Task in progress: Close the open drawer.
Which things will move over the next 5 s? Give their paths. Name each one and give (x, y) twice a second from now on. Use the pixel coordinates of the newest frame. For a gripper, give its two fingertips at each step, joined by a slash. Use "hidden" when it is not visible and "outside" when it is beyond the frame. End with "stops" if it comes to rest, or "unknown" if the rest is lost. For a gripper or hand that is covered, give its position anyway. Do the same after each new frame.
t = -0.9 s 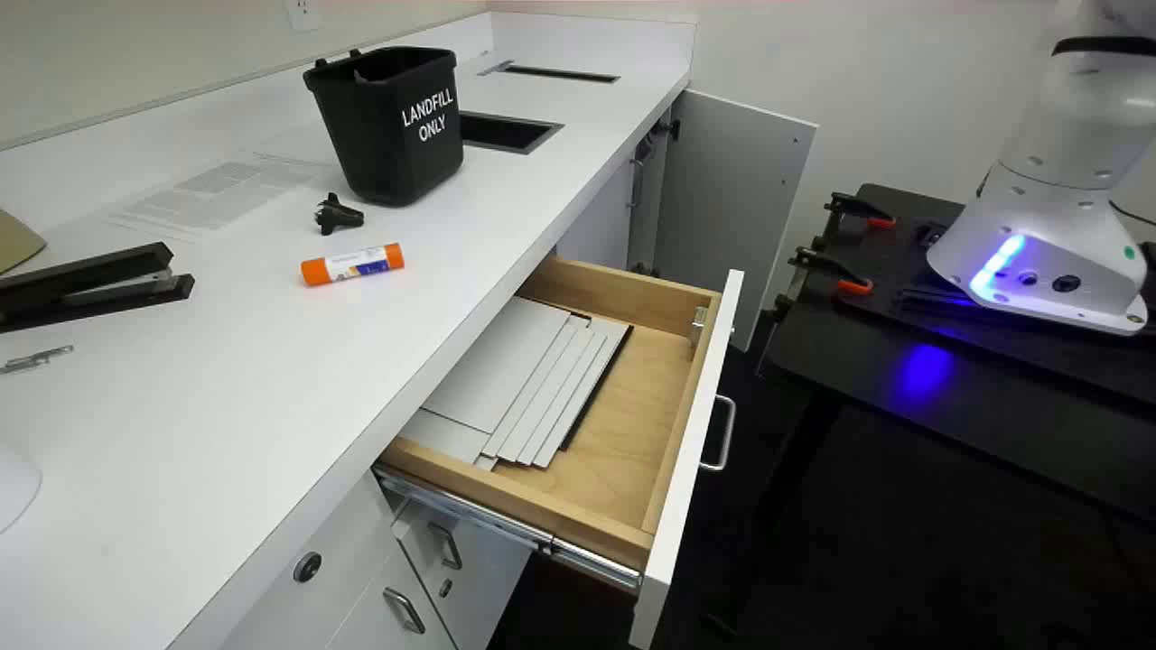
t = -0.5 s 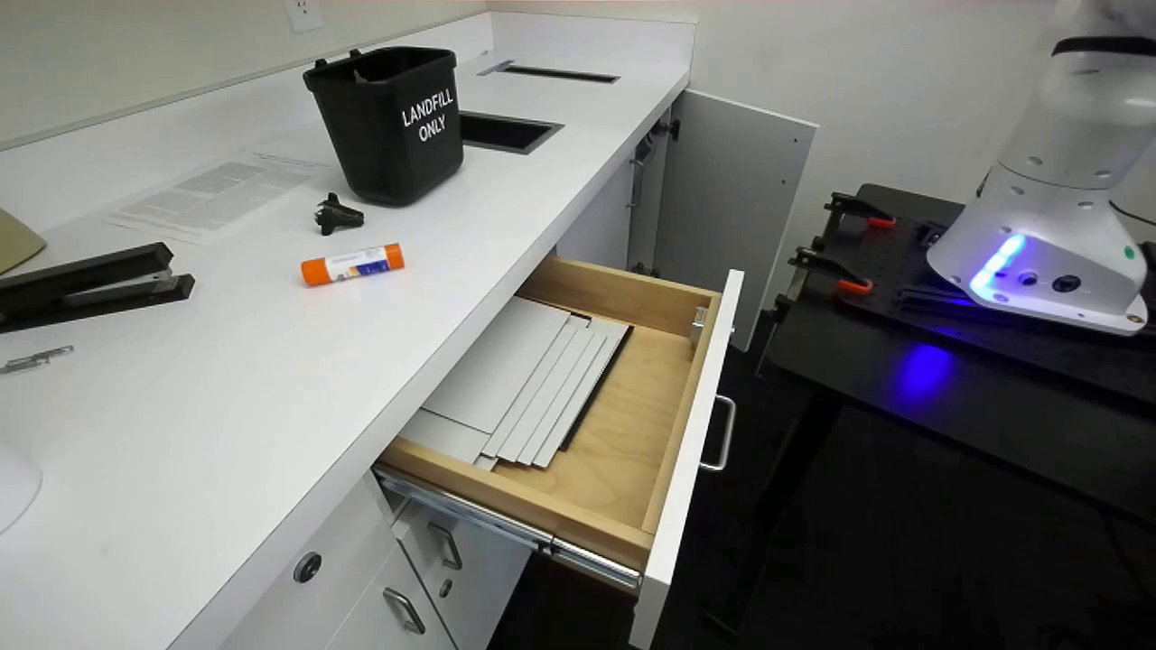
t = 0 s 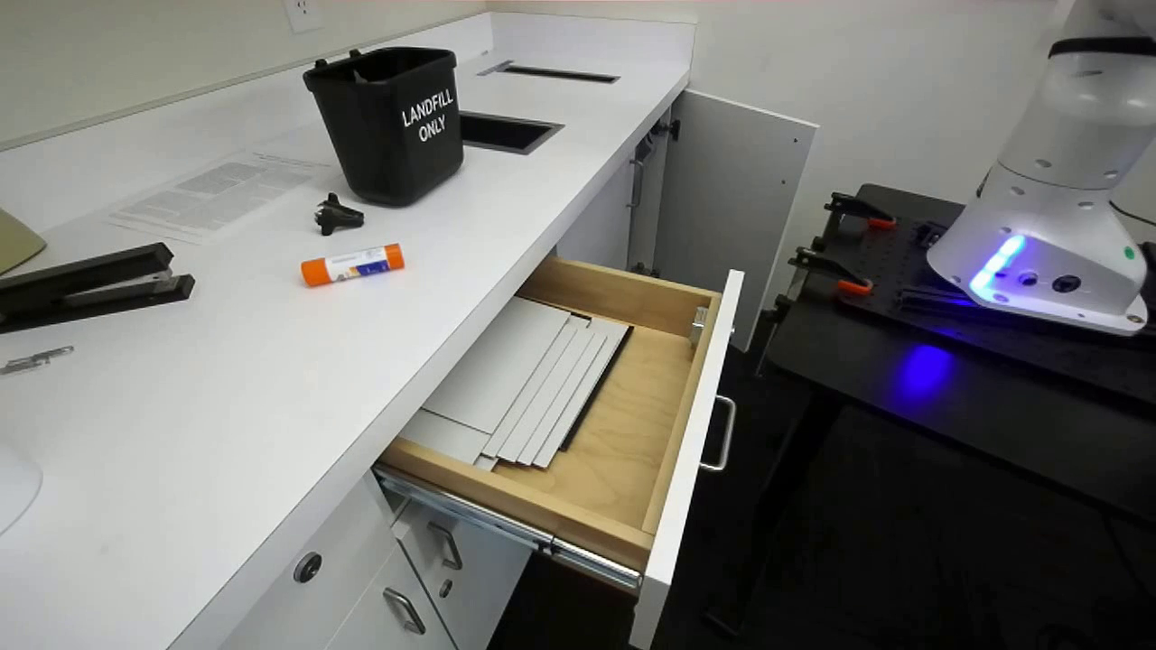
gripper: outside outside/(881, 40) (811, 19)/(879, 70) (816, 119)/(907, 179) (806, 265)/(893, 324) (805, 269)/(887, 326) (826, 320)/(860, 357) (777, 369)/(780, 371) (774, 399)/(775, 399) (736, 430)/(736, 430) (697, 454)/(698, 455)

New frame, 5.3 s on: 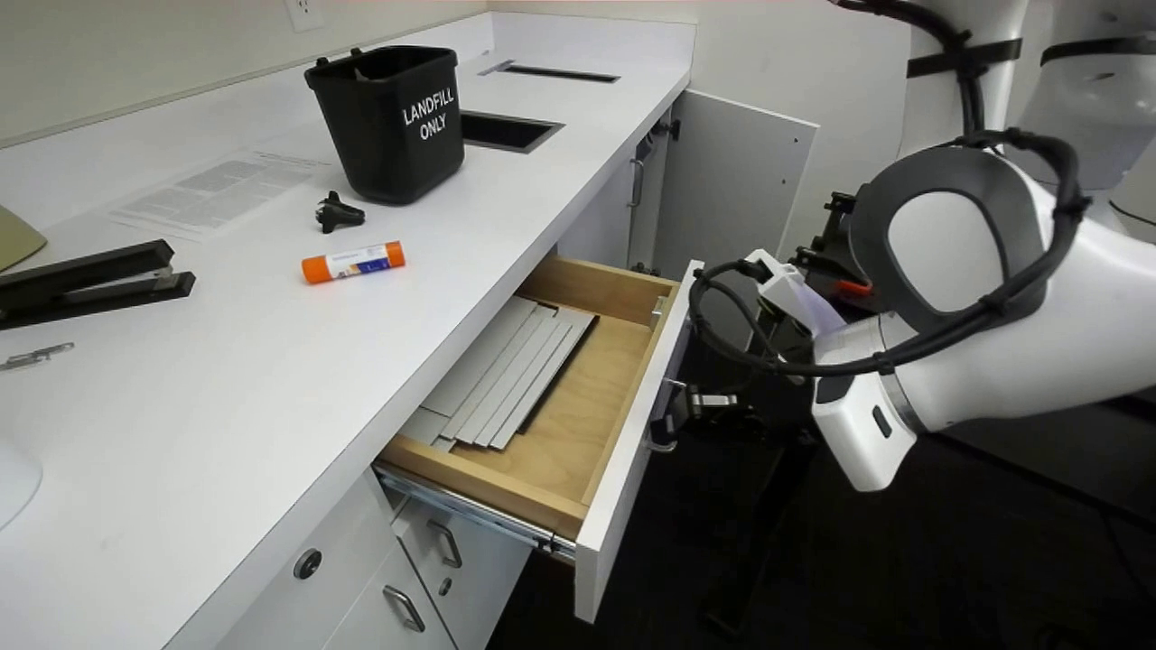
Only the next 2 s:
wooden drawer with white front: (538, 412) (504, 396) (471, 382) (460, 375) (459, 374)
gripper: (660, 437)/(660, 437) (588, 402)/(589, 402) (520, 345)/(520, 345) (498, 338)/(498, 338) (592, 336)/(593, 337)

